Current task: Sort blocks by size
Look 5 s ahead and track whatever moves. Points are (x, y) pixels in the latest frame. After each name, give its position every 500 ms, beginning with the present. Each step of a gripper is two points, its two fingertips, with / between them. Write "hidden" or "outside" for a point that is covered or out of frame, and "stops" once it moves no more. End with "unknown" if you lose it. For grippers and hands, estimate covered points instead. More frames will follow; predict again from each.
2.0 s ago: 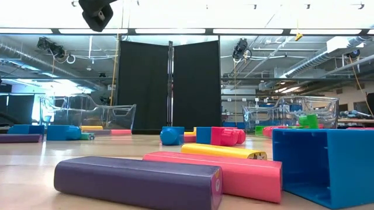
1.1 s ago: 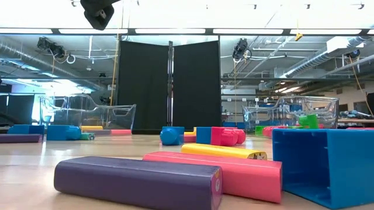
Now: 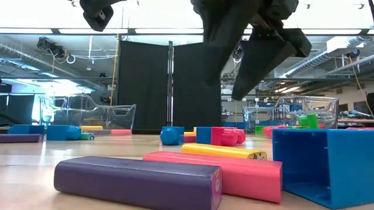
long yellow block: (224, 153) (224, 153) (222, 151) (221, 148) (219, 146) (222, 80) (203, 40) (194, 23) (195, 13) stops
robot's left gripper: outside (124, 5)/outside (124, 5)/outside (124, 7)/outside (124, 7)/outside (126, 9)/outside (136, 20)/(137, 4) (161, 27)/(167, 14) (171, 20)/(174, 5) (190, 13)/outside (198, 8)/(200, 2)
robot's right gripper: (210, 85)/(237, 98) (209, 78)/(250, 101) (196, 120)/(240, 135) (237, 171)/(264, 165) (240, 170)/(247, 169) (237, 89)/(242, 92) (211, 47)/(215, 50) (192, 17)/(193, 22) (195, 17)/(196, 22) (195, 14)/(195, 19) (195, 13)/(195, 18)

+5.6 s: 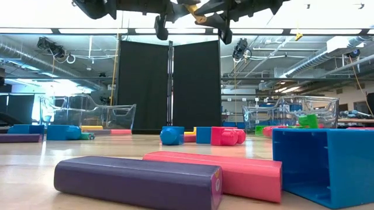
long yellow block: (195, 12) (148, 39) (108, 82) (95, 112) hidden hidden hidden hidden hidden hidden hidden
robot's left gripper: (199, 6)/(200, 2) (161, 30)/(163, 27) (110, 86)/(113, 85) (102, 115)/(105, 115) (97, 118)/(105, 119) (108, 101)/(115, 100) (112, 71)/(119, 69) (112, 70)/(120, 68) (109, 77)/(116, 76) stops
robot's right gripper: (195, 14)/(196, 22) (199, 22)/(201, 36) (199, 32)/(203, 43) (199, 33)/(203, 44) (198, 32)/(203, 43) (201, 36)/(208, 45) (217, 47)/(226, 53) (200, 83)/(209, 87) (190, 89)/(202, 94) (183, 86)/(202, 93) (183, 85)/(201, 91)

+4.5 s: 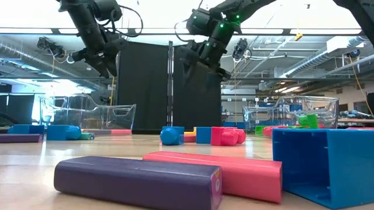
robot's left gripper: (109, 78)/(116, 77) (109, 78)/(116, 77) (111, 78)/(117, 76) (112, 78)/(118, 76) (113, 77)/(118, 76) (114, 77)/(119, 76) stops
robot's right gripper: (183, 86)/(202, 93) (183, 85)/(201, 91) (192, 113)/(215, 118) (198, 129)/(221, 133) (201, 128)/(221, 131) (206, 121)/(224, 123) (208, 127)/(226, 128) (209, 129)/(227, 130) (210, 132)/(225, 132) (216, 138)/(224, 137) (217, 121)/(225, 122)

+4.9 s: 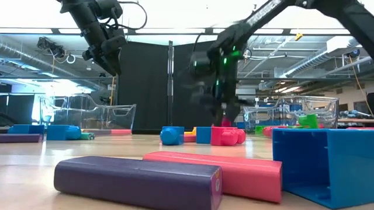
pink toy building block: (223, 124) (233, 57) hidden hidden hidden hidden hidden hidden hidden hidden hidden
robot's left gripper: (116, 76)/(120, 75) (114, 76)/(119, 75) (125, 58)/(128, 55) (125, 41)/(127, 36) (138, 19)/(138, 12) (136, 13)/(135, 5) (137, 12)/(136, 4) (130, 2)/outside (85, 15)/(80, 5) (85, 5)/outside (78, 33)/(64, 11)
robot's right gripper: (218, 131)/(226, 131) (226, 63)/(235, 66) (316, 14)/(330, 19) outside outside outside outside outside (301, 23)/(315, 30) (276, 35)/(289, 40) (272, 34)/(289, 40)

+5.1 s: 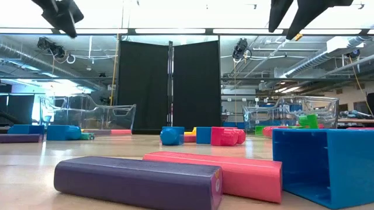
robot's left gripper: (76, 36)/(57, 16) (2, 40)/outside outside outside outside outside outside outside outside outside outside
robot's right gripper: (272, 34)/(289, 40) (270, 35)/(287, 42) (278, 45)/(292, 51) (277, 51)/(291, 57) (277, 51)/(291, 57) (275, 51)/(290, 57) (272, 48)/(287, 55) (272, 47)/(287, 55) (270, 46)/(285, 54) (268, 44)/(283, 53) (277, 43)/(290, 53)

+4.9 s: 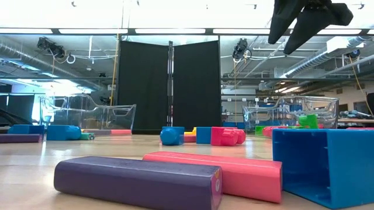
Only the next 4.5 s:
pink toy building block: hidden hidden (157, 31) (203, 34) (228, 22) (230, 13) (232, 5) (233, 2) stops
robot's left gripper: outside (4, 78)/outside (173, 39)/(176, 27) (209, 38)/(211, 31) (236, 23)/(236, 15) (239, 9)/outside (240, 5)/outside (240, 5)/outside (241, 3)/outside (242, 3)/outside
robot's right gripper: (273, 44)/(287, 54) (308, 22)/(318, 34) (339, 3)/(347, 15) (293, 26)/(303, 38) (244, 4)/(250, 18) outside/(246, 9) outside/(250, 7) outside/(249, 1) outside/(237, 4) outside/(230, 2)

